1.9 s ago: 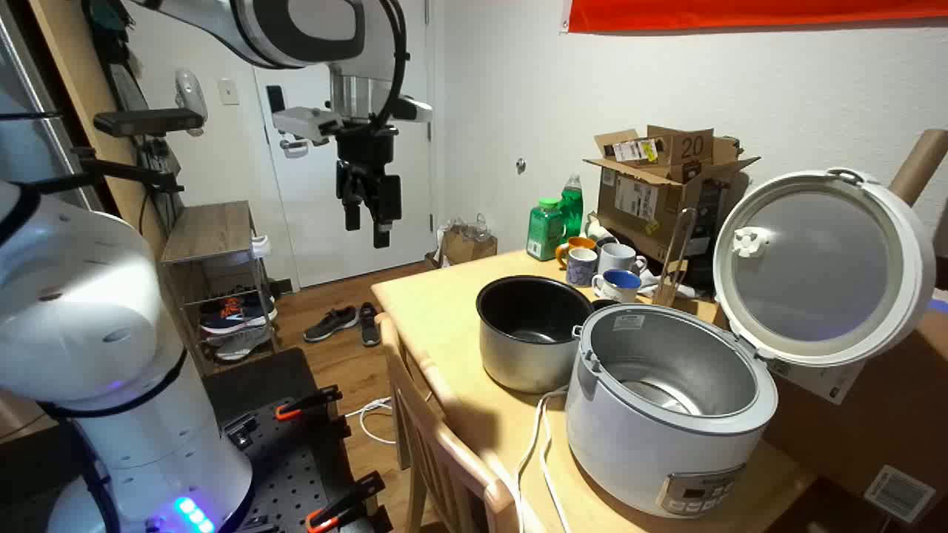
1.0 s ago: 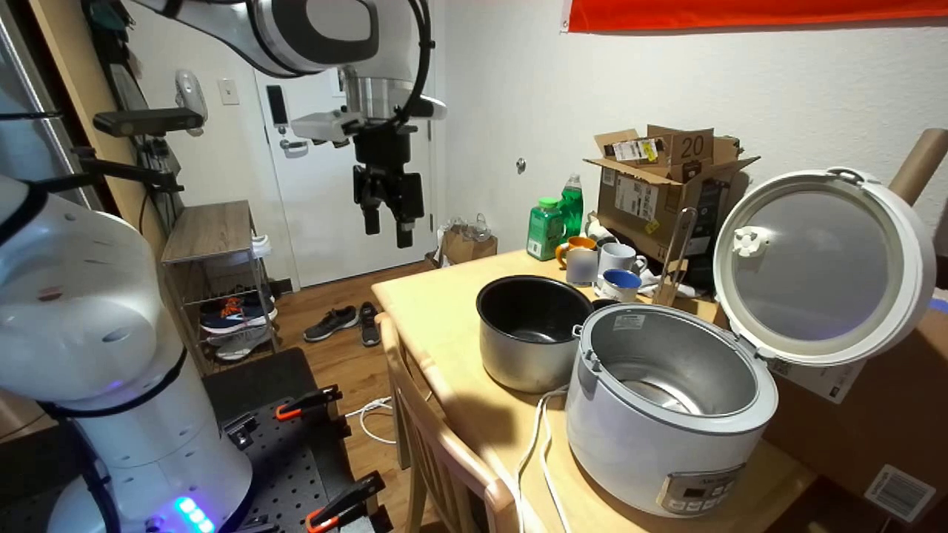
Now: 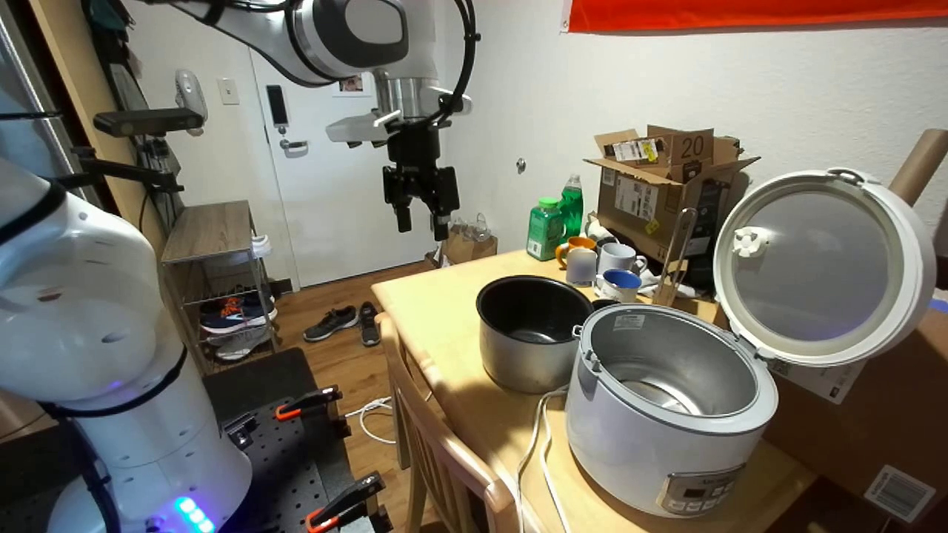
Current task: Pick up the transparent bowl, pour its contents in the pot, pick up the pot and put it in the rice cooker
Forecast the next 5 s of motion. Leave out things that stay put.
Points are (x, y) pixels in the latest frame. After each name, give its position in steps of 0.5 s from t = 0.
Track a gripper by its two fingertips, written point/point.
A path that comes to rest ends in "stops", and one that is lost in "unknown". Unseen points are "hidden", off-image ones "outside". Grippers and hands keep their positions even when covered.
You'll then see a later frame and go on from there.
gripper: (442, 238)/(408, 231) (442, 238)/(408, 230) (453, 223)/(417, 219) (456, 229)/(420, 225) (458, 224)/(423, 221) (464, 223)/(428, 224) (474, 231)/(439, 232) (467, 236)/(433, 232) (473, 256)/(441, 250) (480, 277)/(449, 270) (489, 285)/(459, 279)

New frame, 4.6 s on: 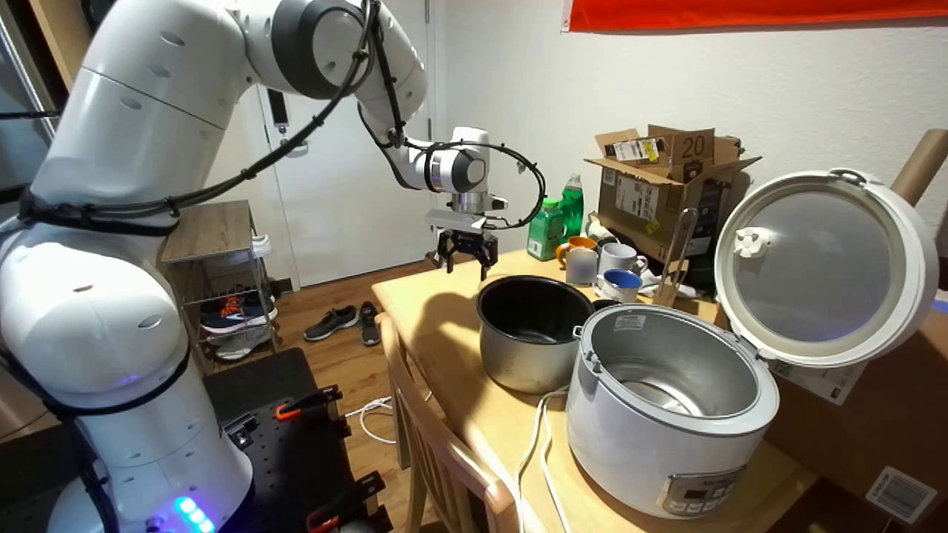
transparent bowl: hidden hidden hidden hidden hidden (504, 287) (504, 276) (504, 264) (499, 247) (493, 231) (486, 233)
white rice: hidden hidden hidden hidden hidden hidden hidden (505, 272) (501, 258) (495, 243) (486, 246)
gripper: (482, 279)/(451, 272) (490, 287)/(460, 281) (487, 292)/(470, 288) (485, 290)/(482, 290) (486, 289)/(484, 289) (484, 280)/(482, 280) (487, 262)/(485, 262) (486, 256)/(484, 256) (482, 238)/(480, 239) (473, 223)/(471, 223) (463, 223)/(460, 223)

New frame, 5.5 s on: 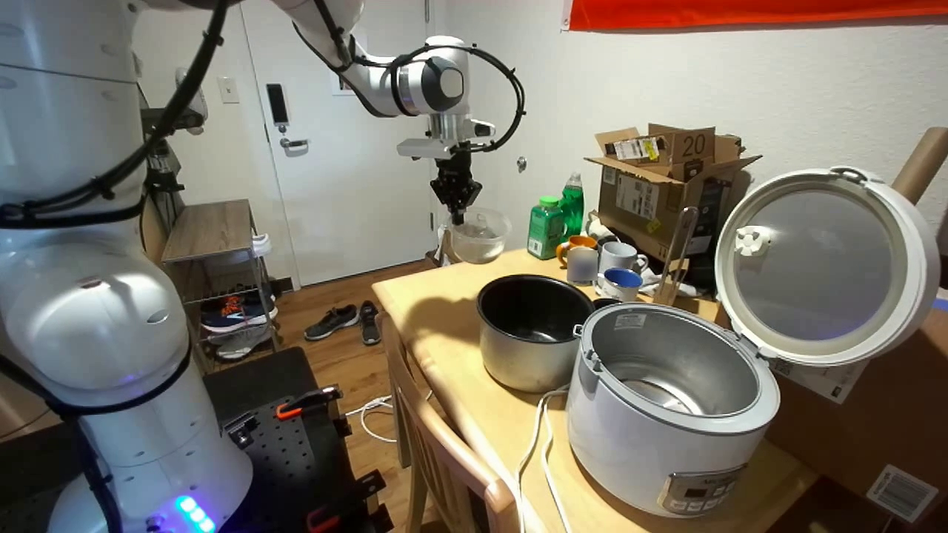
transparent bowl: (478, 235) (483, 238) (487, 240) (497, 237) (502, 241) (510, 242) (517, 242) (524, 242) (530, 236) (525, 237) (518, 237)
white rice: (478, 249) (483, 251) (487, 253) (496, 250) (501, 255) (508, 255) (515, 256) (522, 255) (527, 251) (524, 252) (518, 252)
gripper: (459, 225)/(457, 224) (458, 228)/(456, 227) (467, 227)/(465, 227) (480, 223)/(478, 223) (484, 226)/(482, 225) (492, 234)/(490, 232) (505, 233)/(504, 231) (508, 222)/(506, 220) (507, 217)/(505, 215) (502, 217)/(500, 215) (495, 217)/(493, 215)

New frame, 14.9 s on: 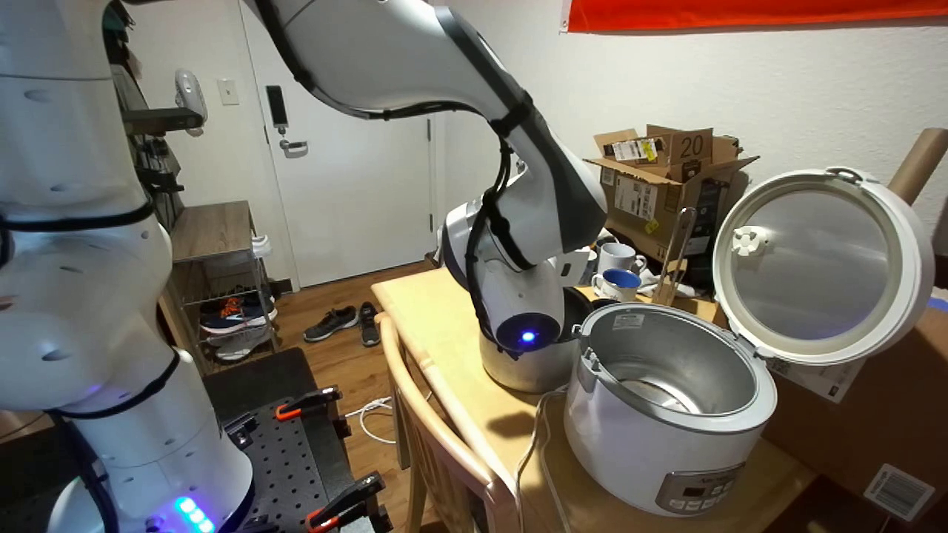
gripper: (522, 204)/(520, 202) (522, 203)/(521, 200) (523, 201)/(522, 198) (524, 201)/(522, 199) (524, 201)/(523, 199) (527, 201)/(525, 198) (532, 201)/(531, 199) (532, 201)/(530, 199) (523, 218)/(522, 216) (508, 217)/(506, 215) (491, 212)/(489, 211)

